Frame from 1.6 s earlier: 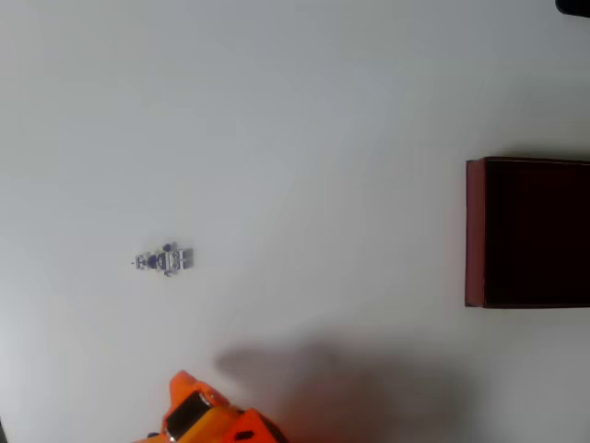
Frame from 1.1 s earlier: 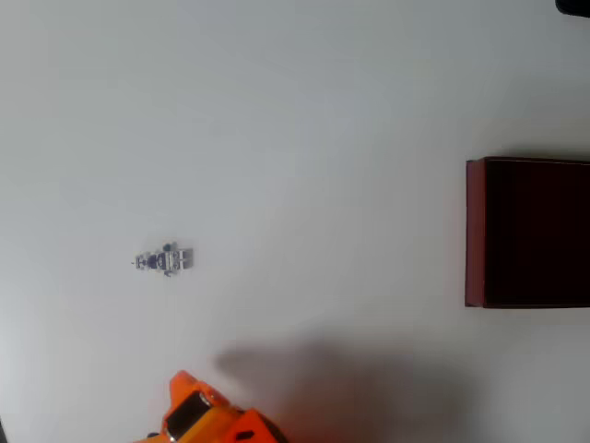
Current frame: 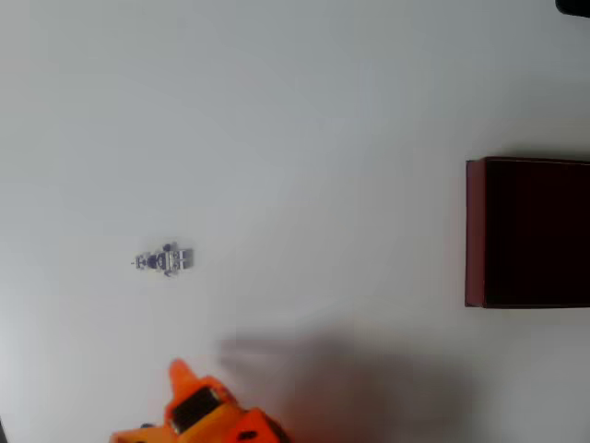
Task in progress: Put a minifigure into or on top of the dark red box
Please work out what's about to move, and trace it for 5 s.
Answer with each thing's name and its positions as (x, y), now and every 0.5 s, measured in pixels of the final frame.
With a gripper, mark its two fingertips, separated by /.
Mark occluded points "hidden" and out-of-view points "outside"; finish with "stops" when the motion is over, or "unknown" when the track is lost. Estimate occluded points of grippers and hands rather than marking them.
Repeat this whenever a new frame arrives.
gripper: (184, 376)/(178, 370) (156, 378)/(142, 353) (169, 344)/(158, 305) (192, 329)/(188, 287) (190, 313)/(189, 269) (183, 297)/(183, 255) (182, 296)/(180, 254) (181, 292)/(178, 252) (182, 280)/(180, 240) (186, 279)/(184, 240) (186, 283)/(186, 270)

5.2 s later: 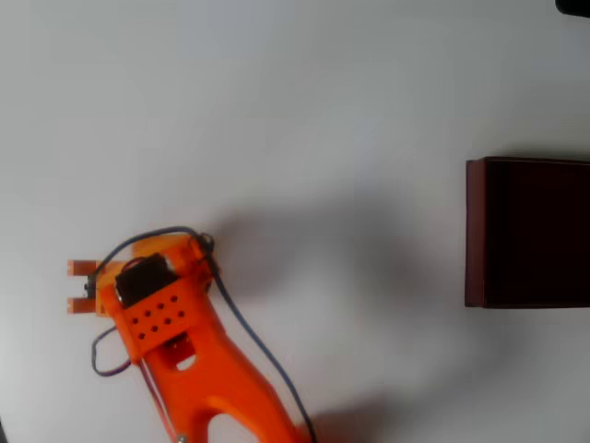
gripper: (188, 285)/(188, 284) (180, 304)/(177, 260) (152, 322)/(147, 278) (135, 313)/(128, 271) (127, 307)/(123, 283) (130, 309)/(129, 306) (157, 318)/(156, 314) (355, 313)/(357, 310) (497, 247)/(501, 245) (522, 249)/(558, 222) (340, 268)/(357, 230)

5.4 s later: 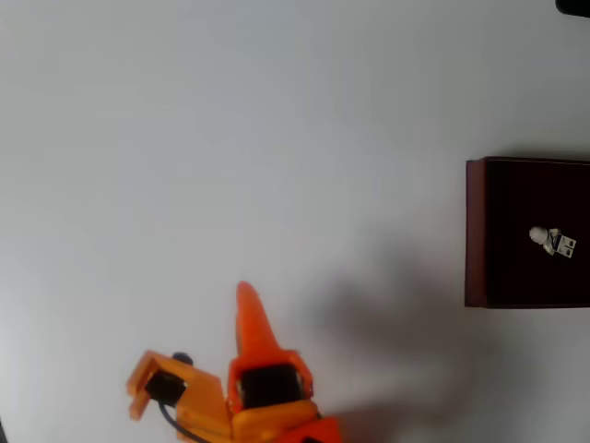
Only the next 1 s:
gripper: (247, 306)/(248, 283) (222, 334)/(221, 331) (207, 354)/(205, 351)

